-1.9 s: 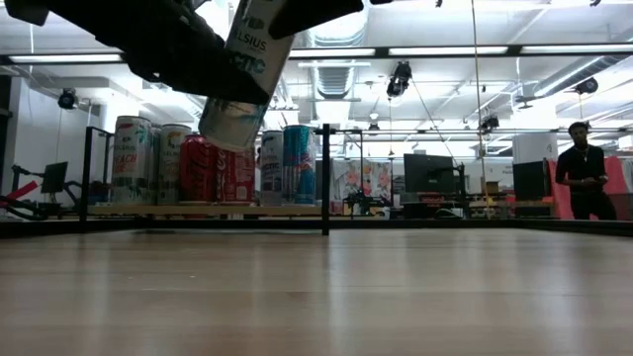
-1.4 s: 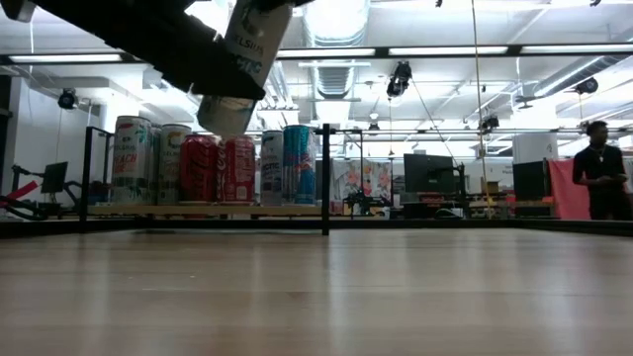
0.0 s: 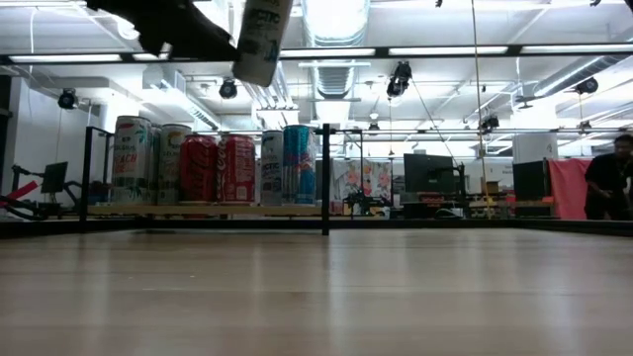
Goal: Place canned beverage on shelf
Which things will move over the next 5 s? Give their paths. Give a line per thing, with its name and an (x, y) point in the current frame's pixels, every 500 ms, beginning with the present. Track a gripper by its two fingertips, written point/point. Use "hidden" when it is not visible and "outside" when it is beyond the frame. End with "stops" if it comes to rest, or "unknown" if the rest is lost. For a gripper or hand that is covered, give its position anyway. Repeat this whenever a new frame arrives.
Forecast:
white and blue Celsius Arctic can: (265, 26) (261, 40) (258, 54) (267, 73) (276, 89) (275, 100) (272, 115) (271, 122) (273, 127) (274, 129) (275, 131)
robot's left gripper: (232, 34)/(242, 49) outside outside (179, 1)/outside (180, 3)/outside (180, 3)/outside (180, 3)/outside (181, 3)/outside (189, 9)/(192, 3) (212, 44)/(209, 29) (226, 47)/(224, 38)
robot's right gripper: outside outside (255, 23)/(269, 33) (263, 55)/(277, 60) (267, 68)/(281, 71) (267, 79)/(282, 82) (260, 94)/(274, 96) (261, 96)/(276, 98) (263, 104)/(277, 106) stops

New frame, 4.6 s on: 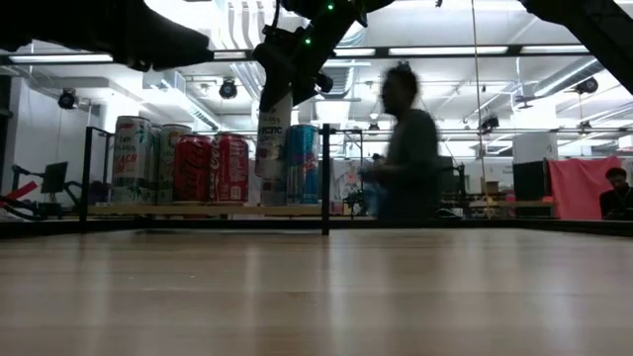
white and blue Celsius Arctic can: (274, 130) (276, 131) (274, 147) (272, 157) stops
robot's left gripper: (214, 49)/(212, 36) (225, 44)/(224, 35) (218, 32)/(217, 22) (216, 30)/(214, 19) (216, 30)/(214, 19) (216, 30)/(214, 18) (206, 23)/(211, 15) (199, 19)/(213, 22) (217, 33)/(218, 35) (222, 41)/(222, 42) (226, 48)/(226, 48)
robot's right gripper: (264, 107)/(279, 108) (265, 108)/(280, 110) (262, 118)/(277, 119) (260, 132)/(276, 132) (256, 129)/(274, 129) (253, 113)/(272, 114) (260, 81)/(275, 84) (279, 87)/(282, 87) (283, 93)/(283, 93) stops

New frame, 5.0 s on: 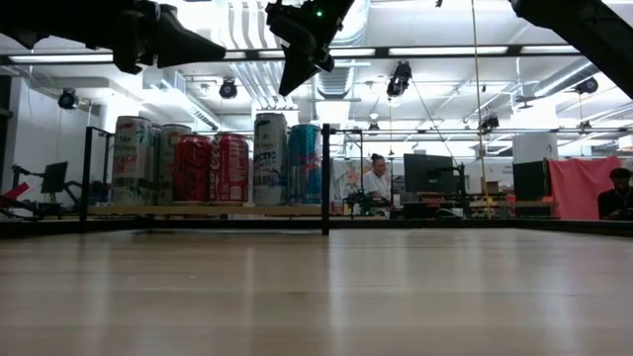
robot's left gripper: (226, 48)/(226, 48) (227, 48)/(227, 48) (226, 48)/(226, 48) (213, 33)/(213, 33) (212, 34)/(212, 34) (212, 36)/(212, 36) (212, 36)/(212, 36) (212, 36)/(212, 36) (212, 37)/(212, 37) (212, 37)/(212, 37) (213, 21)/(213, 21)
robot's right gripper: (282, 93)/(282, 93) (280, 92)/(281, 92) (282, 93)/(283, 93) (281, 117)/(281, 117) (271, 119)/(271, 119) (263, 117)/(263, 117) (268, 120)/(268, 120) (269, 121)/(269, 121) (270, 121)/(271, 121) (272, 122)/(272, 122) (269, 83)/(269, 83)

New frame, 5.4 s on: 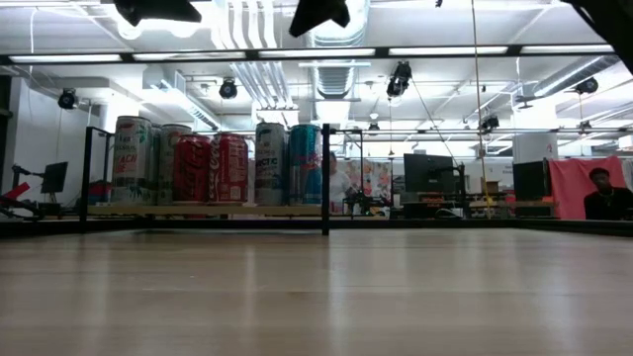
robot's left gripper: (203, 14)/(203, 14) (195, 26)/(195, 25) (191, 58)/(191, 58) (197, 10)/(197, 10) outside outside outside outside outside outside (219, 29)/(219, 29)
robot's right gripper: (291, 36)/(291, 36) (342, 15)/(342, 16) outside outside outside outside outside outside outside outside (484, 38)/(513, 64)

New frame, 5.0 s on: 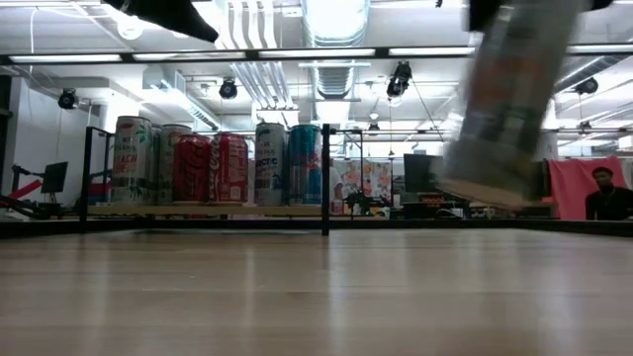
white and orange Celsius Peach can: (513, 89) (400, 77) (304, 64) (284, 47) (271, 42) (211, 36) (209, 30) (208, 25) (209, 23) (242, 30) (272, 42)
robot's left gripper: (219, 29)/(219, 29) outside (280, 53)/(295, 49) (280, 60)/(301, 63) (268, 53)/(284, 59) (213, 58)/(228, 50) (211, 16)/outside (212, 29)/(223, 13) (219, 29)/(233, 17) (210, 35)/(232, 16) (222, 1)/outside
robot's right gripper: (484, 38)/(513, 64) (334, 17)/(361, 50) (303, 21)/(328, 50) outside/(311, 33) outside/(313, 30) outside/(331, 11) outside/(259, 7) outside/(229, 3) outside/(220, 13) (211, 0)/(235, 14) (278, 54)/(296, 55)

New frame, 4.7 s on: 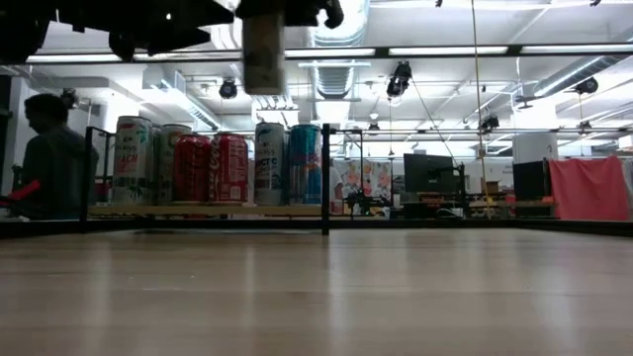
white and orange Celsius Peach can: (263, 35) (278, 46) (293, 58) (297, 62) (294, 62) (242, 76) (176, 97) (154, 116) (148, 107) (161, 39) (206, 0)
robot's left gripper: (210, 31)/(234, 13) outside (258, 11)/outside (272, 1)/outside outside (245, 20)/(267, 15) (167, 43)/(190, 42) (148, 74)/(168, 75) (142, 68)/(163, 64) outside outside
robot's right gripper: (238, 13)/(259, 22) (280, 64)/(298, 63) (275, 50)/(291, 49) (266, 39)/(281, 41) (264, 38)/(280, 41) (262, 35)/(284, 40) (263, 35)/(285, 40) (264, 39)/(286, 44) (264, 41)/(286, 46) (266, 47)/(286, 51) (297, 24)/(310, 28)

